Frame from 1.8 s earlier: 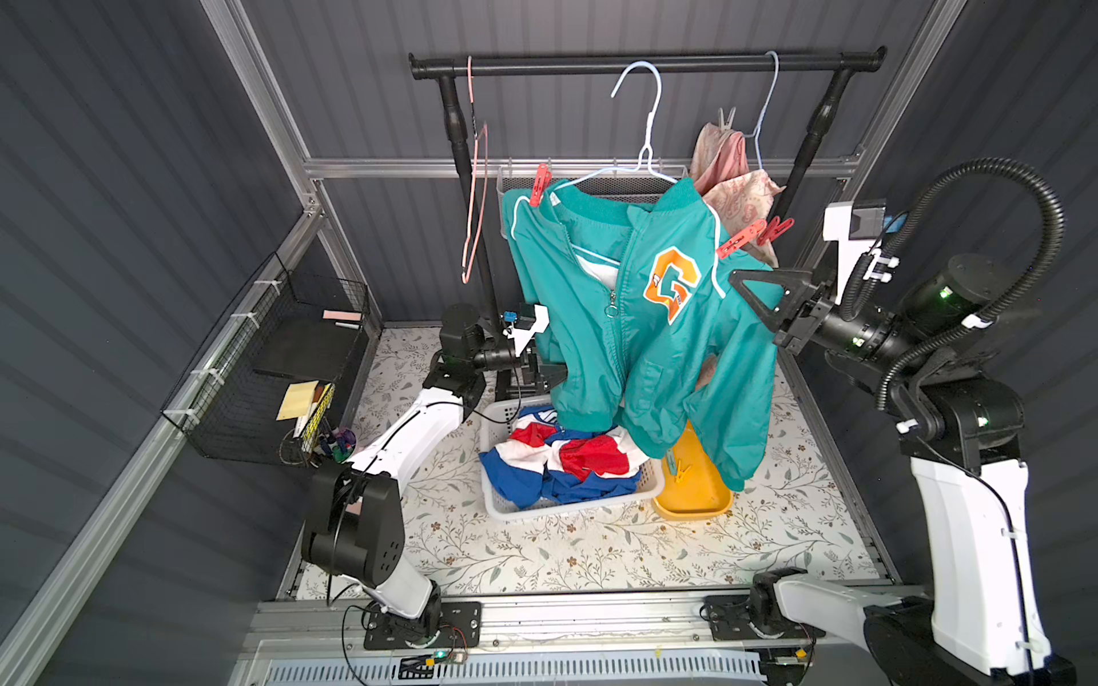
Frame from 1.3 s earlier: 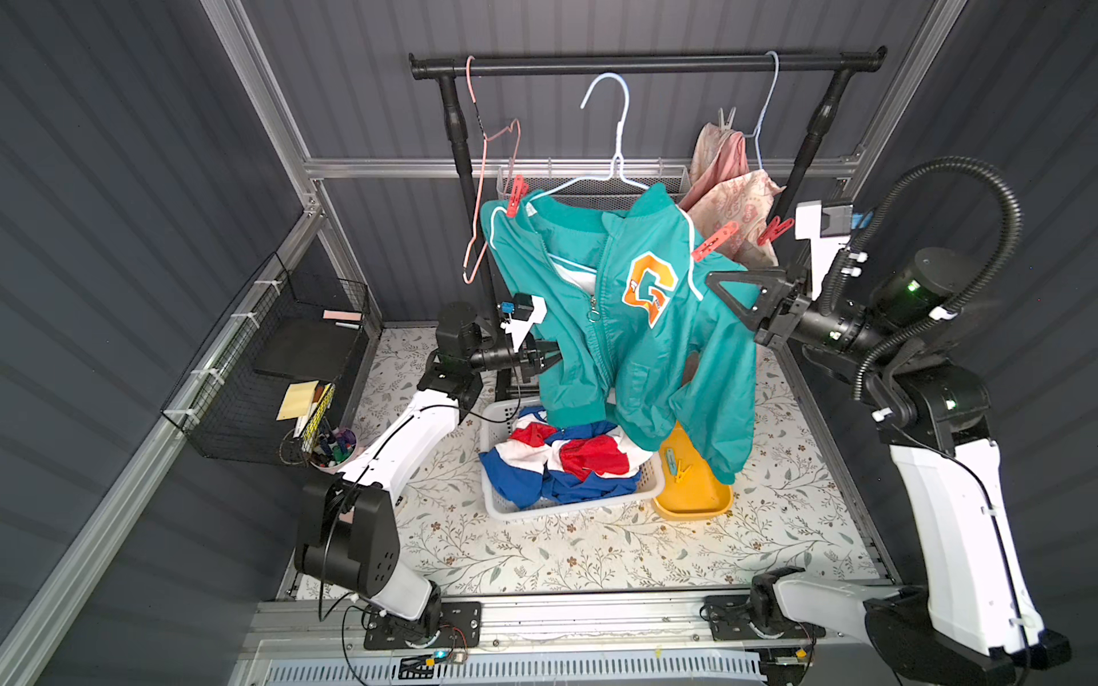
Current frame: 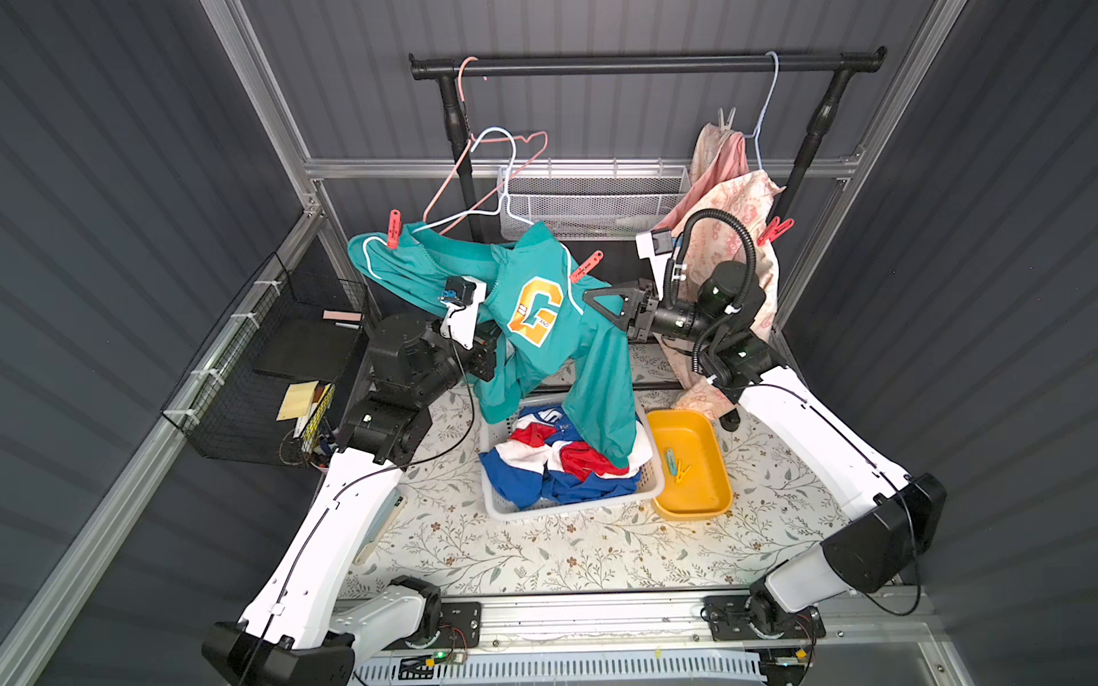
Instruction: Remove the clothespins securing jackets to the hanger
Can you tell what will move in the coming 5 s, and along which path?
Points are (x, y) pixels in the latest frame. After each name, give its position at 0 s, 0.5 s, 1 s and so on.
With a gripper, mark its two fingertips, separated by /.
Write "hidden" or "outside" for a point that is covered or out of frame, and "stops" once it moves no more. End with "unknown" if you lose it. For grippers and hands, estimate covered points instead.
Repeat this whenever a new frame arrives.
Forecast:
teal jacket with orange G: (523, 324) (543, 346) (563, 368) (583, 389) (580, 409) (577, 420) stops
white wire hanger: (499, 216) (524, 242) (550, 269) (575, 295) (560, 324) (552, 342) (554, 343) (558, 339) (559, 338) (555, 346) (553, 350)
red clothespin: (587, 266) (609, 292) (630, 317) (652, 343) (631, 360) (619, 374) (619, 377) (621, 375) (621, 372) (614, 378) (611, 380)
red clothespin: (395, 228) (426, 256) (458, 283) (489, 310) (490, 344) (486, 364) (488, 363) (493, 354) (498, 352) (495, 363) (493, 367)
robot's left gripper: (504, 318)/(507, 319) (532, 340)/(534, 341) (564, 357)/(566, 359) (575, 393)/(577, 395) (569, 415)/(570, 416) (562, 427)/(564, 428) (534, 420)/(565, 426) (511, 400)/(550, 401) (526, 397)/(552, 400) (540, 426)/(550, 426) (531, 429)/(560, 430)
robot's right gripper: (584, 295)/(584, 294) (625, 318)/(626, 317) (648, 340)/(649, 339) (650, 371)/(651, 370) (629, 388)/(630, 388) (621, 400)/(621, 400) (620, 404)/(621, 403) (621, 401)/(623, 400) (623, 399)/(624, 398) (623, 398)/(624, 398) (613, 405)/(614, 405)

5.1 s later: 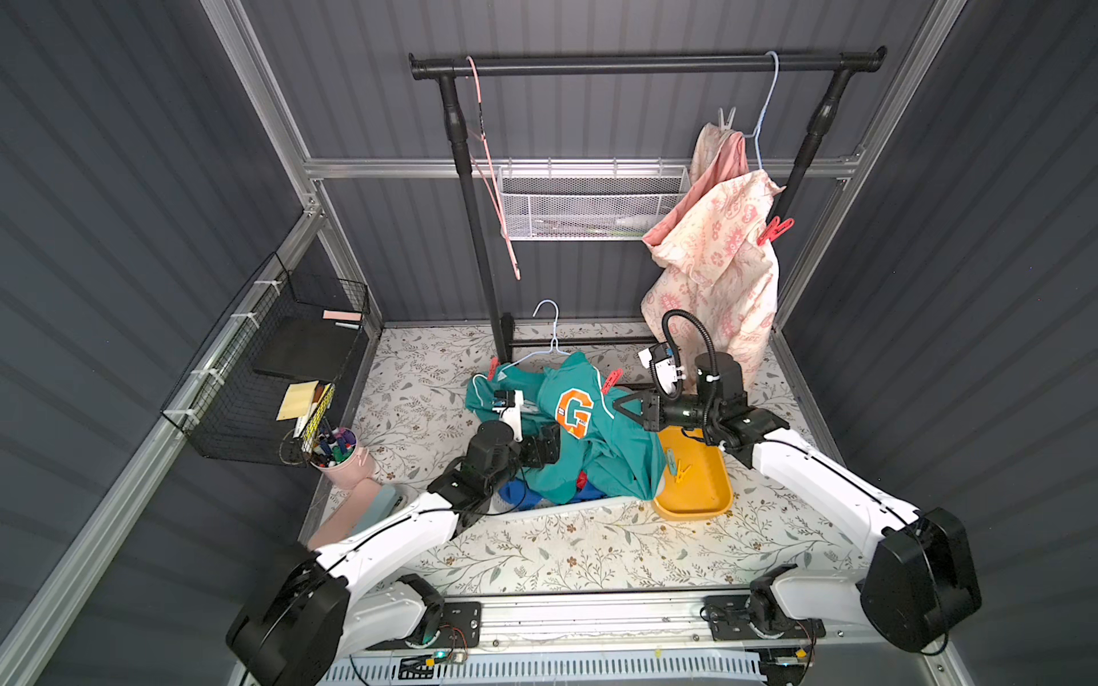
white wire hanger: (552, 350) (556, 346) (556, 346) (556, 346) (556, 346) (563, 340) stops
red clothespin: (492, 367) (494, 364) (495, 364) (496, 364) (496, 364) (504, 353) stops
robot's left gripper: (525, 421)/(561, 422) (506, 416)/(545, 411) (491, 416)/(533, 408) (480, 414)/(519, 403) (497, 411)/(535, 408) (525, 398)/(558, 400) (514, 390)/(550, 392) (467, 403)/(508, 393) (462, 426)/(501, 407) (436, 423)/(475, 397) (458, 409)/(493, 395)

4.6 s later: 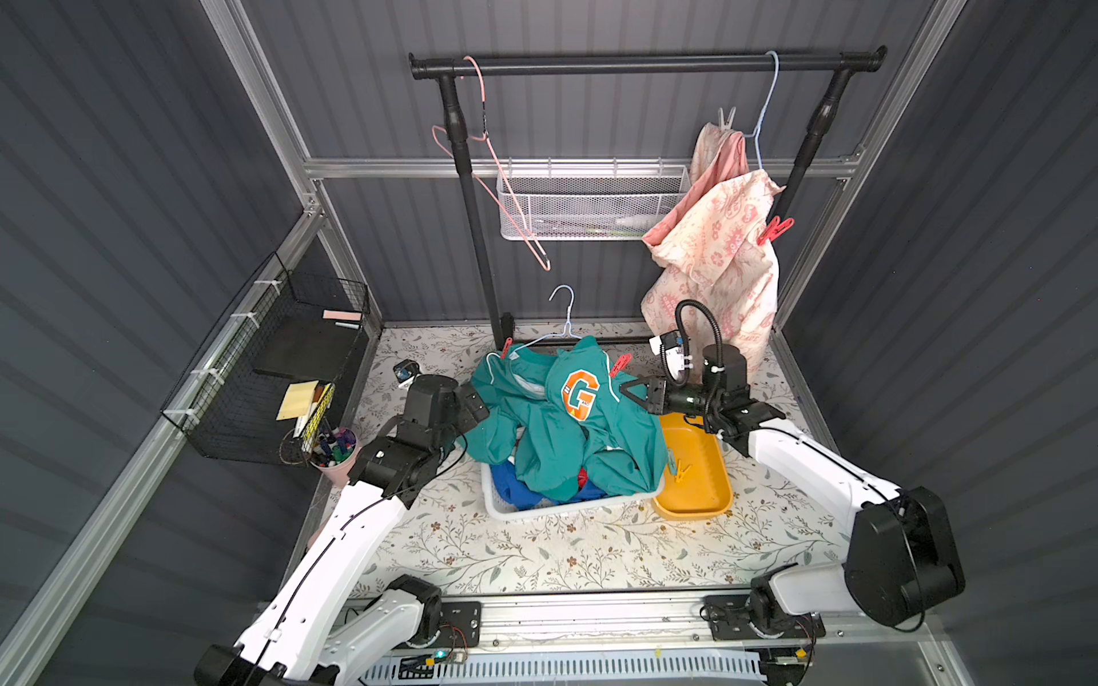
white wire hanger: (566, 334) (567, 333) (568, 331) (570, 329) (560, 340) (555, 346) stops
robot's left gripper: (434, 415)/(475, 391) (461, 414)/(496, 401) (482, 420)/(495, 416) (521, 397)/(522, 397) (543, 439)/(544, 439) (524, 436)/(558, 428) (497, 388)/(539, 387) (547, 318)/(576, 325) (548, 307)/(561, 311) (556, 314)/(563, 316) (555, 325)/(565, 329)
robot's right gripper: (620, 388)/(621, 388) (623, 387)/(624, 386) (624, 386)/(625, 386) (624, 386)/(625, 386) (622, 390)/(623, 389) (615, 401)/(616, 401) (617, 405)/(618, 404) stops

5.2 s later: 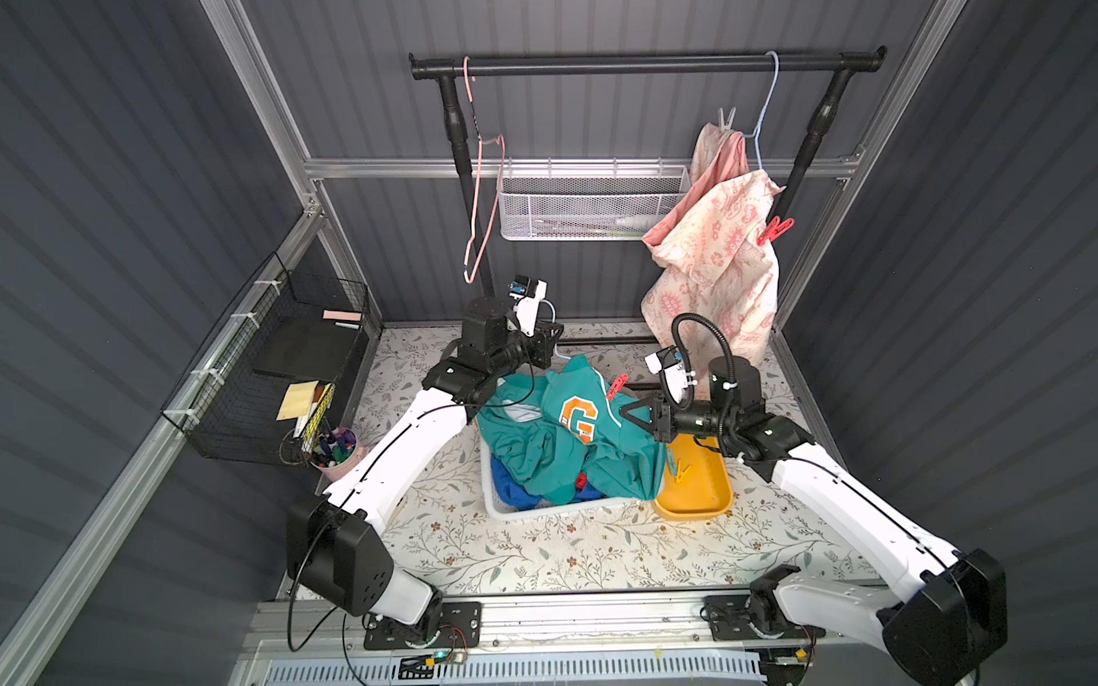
robot's right gripper: (620, 411)/(621, 410) (617, 411)/(622, 408) (632, 409)/(654, 401) (653, 467)/(674, 469) (610, 451)/(619, 453) (602, 451)/(622, 455) (642, 400)/(668, 402) (617, 378)/(635, 382) (614, 373)/(627, 374) (613, 378)/(624, 378) (614, 385)/(625, 384)

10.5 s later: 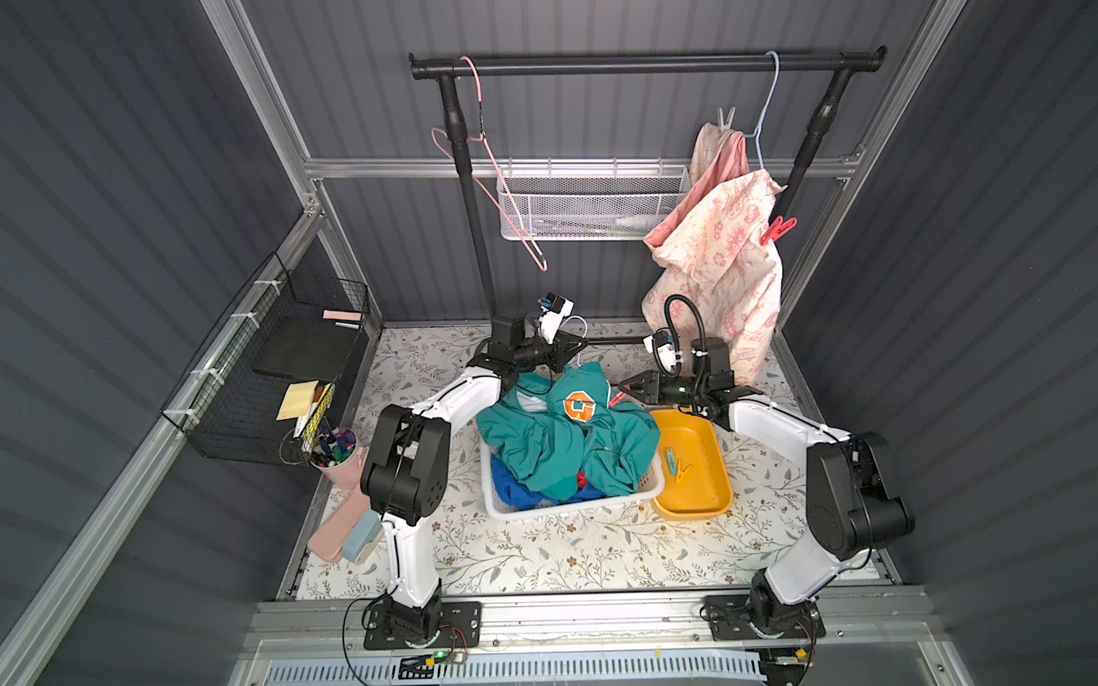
red clothespin: (618, 400) (618, 400) (626, 389) (649, 418) (671, 446) (684, 463) stops
robot's left gripper: (583, 339)/(584, 340) (584, 340)/(585, 340) (587, 341)/(588, 342) (587, 344)/(589, 345) (593, 340)/(594, 341) (593, 343)/(595, 344) (596, 346)/(598, 347) (600, 348)/(601, 350) (598, 348)/(606, 355) (555, 322)/(573, 335) (477, 323)/(497, 332)
robot's right gripper: (618, 387)/(621, 387) (620, 386)/(623, 387) (630, 376)/(632, 376) (669, 383)/(672, 383) (670, 431)/(694, 437) (629, 350)/(654, 350) (592, 344)/(608, 343) (592, 337)/(598, 337) (593, 338)/(595, 338) (598, 334)/(599, 334) (606, 333)/(607, 333)

